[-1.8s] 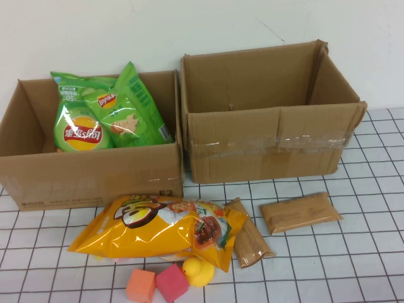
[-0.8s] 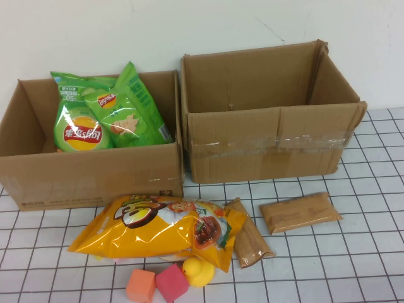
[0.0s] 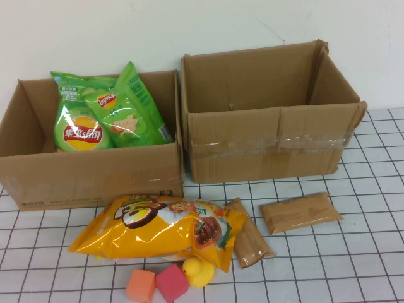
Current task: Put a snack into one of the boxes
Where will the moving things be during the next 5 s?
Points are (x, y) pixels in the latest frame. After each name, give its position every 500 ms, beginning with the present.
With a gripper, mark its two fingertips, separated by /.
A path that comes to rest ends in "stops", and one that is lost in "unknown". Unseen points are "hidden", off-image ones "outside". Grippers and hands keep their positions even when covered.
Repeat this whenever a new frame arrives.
yellow chip bag: (162, 229) (162, 229) (164, 229) (166, 230) (169, 230) (180, 235) (198, 243) (205, 195) (202, 109) (151, 35) (25, 35)
yellow rubber duck: (199, 271) (199, 271) (199, 271) (199, 271) (199, 271) (199, 279) (201, 287) (203, 289) (203, 287) stops
robot's left gripper: outside outside (3, 268)/(4, 268) (71, 258)/(91, 229) (97, 251)/(116, 222) (131, 242)/(138, 229) (147, 236)/(149, 232) (167, 233)/(169, 229) (161, 136)/(162, 132) (96, 17)/(97, 12) outside

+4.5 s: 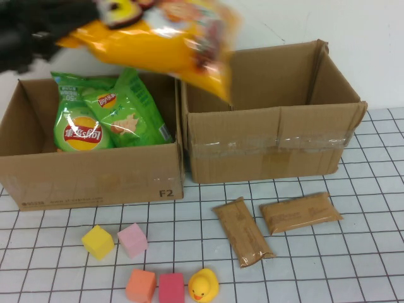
yellow chip bag: (151, 35) (25, 35) (43, 73) (58, 104) (52, 110) (54, 112) (69, 114) stops
robot's left gripper: (96, 17)/(97, 12) outside (8, 70)/(10, 66) (10, 126)/(35, 106) outside (53, 115)/(54, 115) (83, 114)/(83, 114) outside outside outside outside
robot's right gripper: outside outside outside outside outside outside outside outside outside (385, 241)/(385, 241) (283, 229)/(289, 215)

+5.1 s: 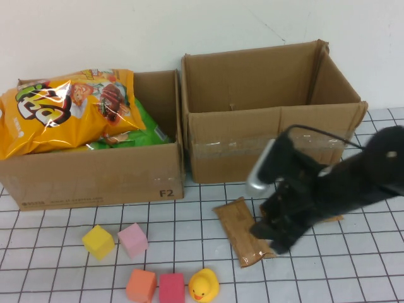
brown snack packet: (244, 232) (244, 232) (240, 232) (229, 245) (225, 248) (222, 251) (221, 253) (222, 257) (211, 196) (242, 79) (254, 68)
robot's right gripper: (261, 229)/(269, 210) (228, 233)/(246, 212) (227, 236)/(246, 215) (212, 254)/(226, 228) (223, 249)/(239, 224) (211, 261)/(227, 235) (215, 271)/(222, 241) (215, 266)/(222, 241) (195, 213)/(200, 186) (229, 77)/(233, 43) (252, 69)/(268, 43)

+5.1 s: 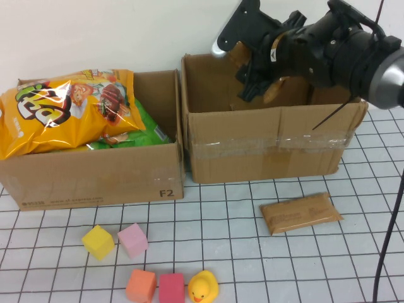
brown snack packet: (300, 213) (300, 213) (300, 213) (300, 213) (300, 213) (300, 213) (294, 212) (287, 211) (280, 210) stops
robot's right gripper: (247, 71)/(265, 45) (269, 57)/(286, 39) (285, 83)/(285, 83) (309, 226)/(309, 226) (354, 212)/(354, 212) (354, 213)/(354, 213) (338, 218)/(338, 218) (302, 254)/(302, 254) (280, 224)/(297, 198) (277, 222)/(301, 195) (287, 226)/(314, 206)

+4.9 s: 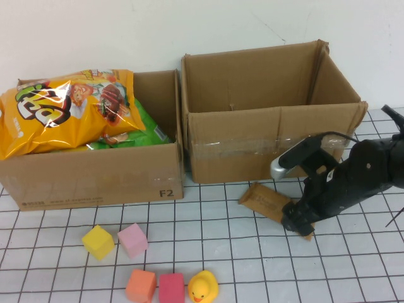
brown snack packet: (280, 210) (278, 211) (273, 216) (271, 218) (261, 231) (251, 206) (247, 54) (238, 78) hidden hidden hidden
robot's right gripper: (288, 222)/(315, 201) (284, 236)/(310, 216) (270, 235)/(295, 215) (272, 234)/(291, 218) (264, 246)/(282, 233) (258, 225)/(274, 211) (258, 81)/(278, 59) (240, 79)/(270, 54) (282, 11)/(287, 7) (338, 68)/(339, 68) outside

